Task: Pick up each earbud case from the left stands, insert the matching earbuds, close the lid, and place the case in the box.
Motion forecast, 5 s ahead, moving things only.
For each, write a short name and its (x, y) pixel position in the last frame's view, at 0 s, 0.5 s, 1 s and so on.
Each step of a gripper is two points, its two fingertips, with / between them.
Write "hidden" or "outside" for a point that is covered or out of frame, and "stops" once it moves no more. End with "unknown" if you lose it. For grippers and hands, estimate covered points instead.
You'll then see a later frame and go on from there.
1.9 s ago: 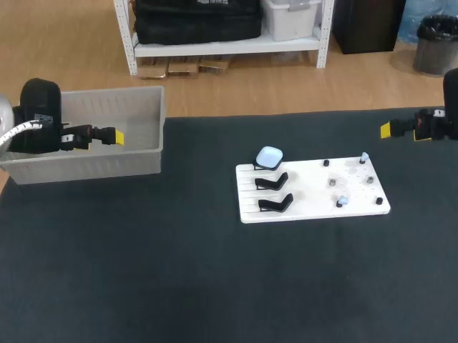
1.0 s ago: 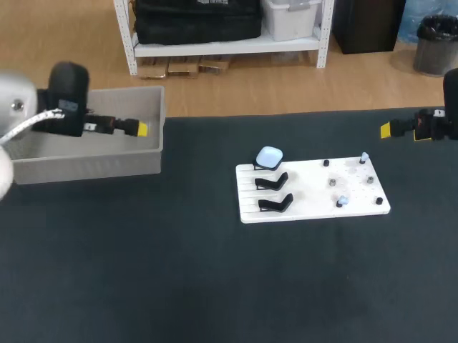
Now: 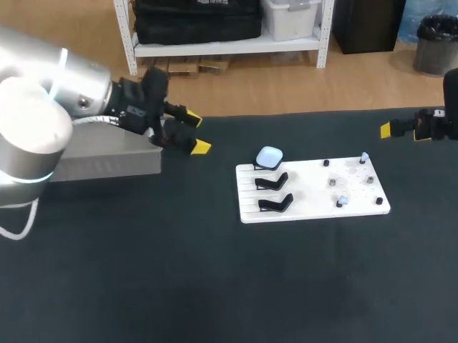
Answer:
light blue earbud case: (269, 156) (269, 156) (269, 156) (269, 156) (269, 156) (269, 156) (269, 156) (270, 156) (269, 157) (264, 133) (258, 135)
robot's left gripper: (199, 123)/(207, 147) (226, 130)/(227, 157) (238, 141)/(238, 166) (249, 149)/(248, 165) (258, 153)/(258, 164) (262, 152)/(262, 162) (266, 155)/(267, 164) (267, 157)/(268, 163) (266, 158)/(267, 164) (263, 134)/(263, 141) (256, 136)/(256, 143)

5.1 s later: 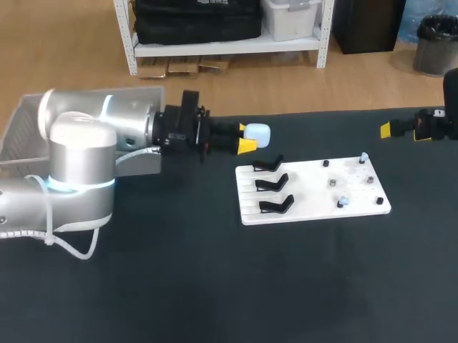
light blue earbud case: (256, 135) (256, 136) (268, 144) (269, 146) stops
robot's left gripper: (256, 136)/(256, 144) (255, 137)/(256, 144) (267, 144)/(268, 151) (269, 149)/(270, 156) stops
robot's right gripper: (385, 134)/(416, 137) (385, 134)/(416, 137) (371, 133)/(401, 135) (346, 142)/(374, 135) (317, 157)/(346, 150) (286, 159)/(317, 151) (274, 159)/(305, 152) (272, 156)/(303, 150) (273, 156)/(305, 150) (274, 146)/(306, 140) (305, 139)/(338, 129)

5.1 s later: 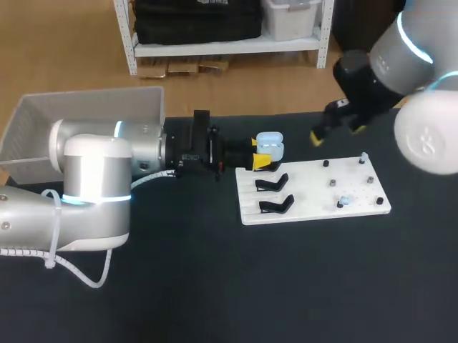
light blue earbud: (364, 157) (364, 157) (364, 157) (364, 157) (364, 157) (364, 157) (361, 155) (347, 146) (332, 138) (315, 137) (298, 138)
robot's right gripper: (317, 142)/(351, 130) (342, 150)/(378, 136) (353, 159)/(385, 147) (360, 160)/(376, 154) (360, 161)/(375, 156) (363, 162)/(373, 158) (364, 161)/(371, 158) (361, 147)/(368, 144) (335, 139)/(342, 136) (306, 148)/(314, 145) (300, 145)/(308, 143)

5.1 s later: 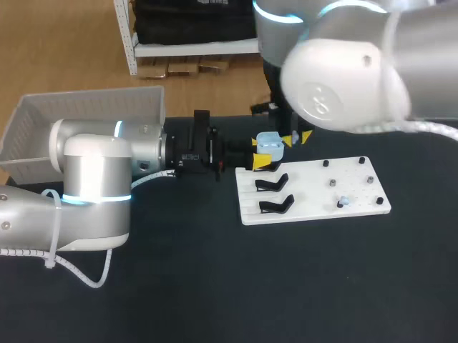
light blue earbud: (295, 138) (292, 136) (289, 133) (288, 132) (285, 131) (278, 134) (270, 136) (271, 137) (273, 138) (274, 140) (274, 142)
robot's right gripper: (295, 143)/(303, 141) (287, 137)/(295, 137) (285, 130)/(294, 131) (287, 135)/(295, 137) (285, 134)/(292, 137) (275, 138)/(282, 142) (271, 139)/(278, 143) (272, 140)/(279, 143) (274, 140)/(281, 143) (275, 142)/(282, 145) (271, 143)/(282, 149)

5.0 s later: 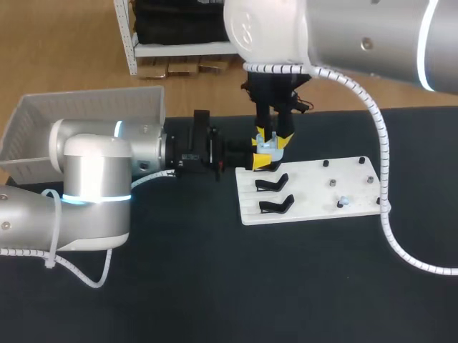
light blue earbud: (344, 201) (344, 201) (344, 201) (344, 201) (344, 201) (344, 201) (344, 201) (343, 197) (338, 181) (333, 164) (308, 147)
robot's right gripper: (271, 143)/(282, 149) (286, 128)/(303, 136) (322, 161)/(346, 165) (336, 188)/(358, 192) (341, 198)/(362, 202) (341, 199)/(358, 203) (341, 203)/(354, 206) (342, 202)/(351, 204) (343, 199)/(351, 201) (333, 167)/(342, 169) (292, 137)/(301, 137)

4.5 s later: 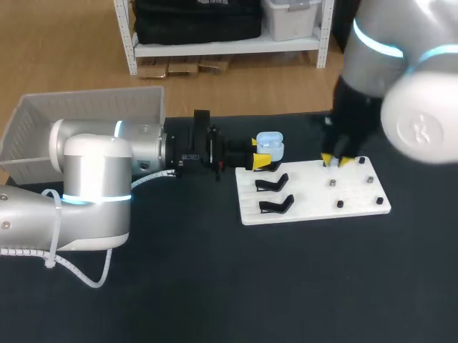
light blue earbud: (333, 164) (308, 147) (282, 130) (269, 131) (267, 134) (266, 137) stops
robot's right gripper: (333, 167)/(342, 169) (292, 137)/(301, 137) (281, 132)/(289, 132) (267, 136)/(275, 134) (265, 136)/(273, 135) (263, 141)/(271, 139) stops

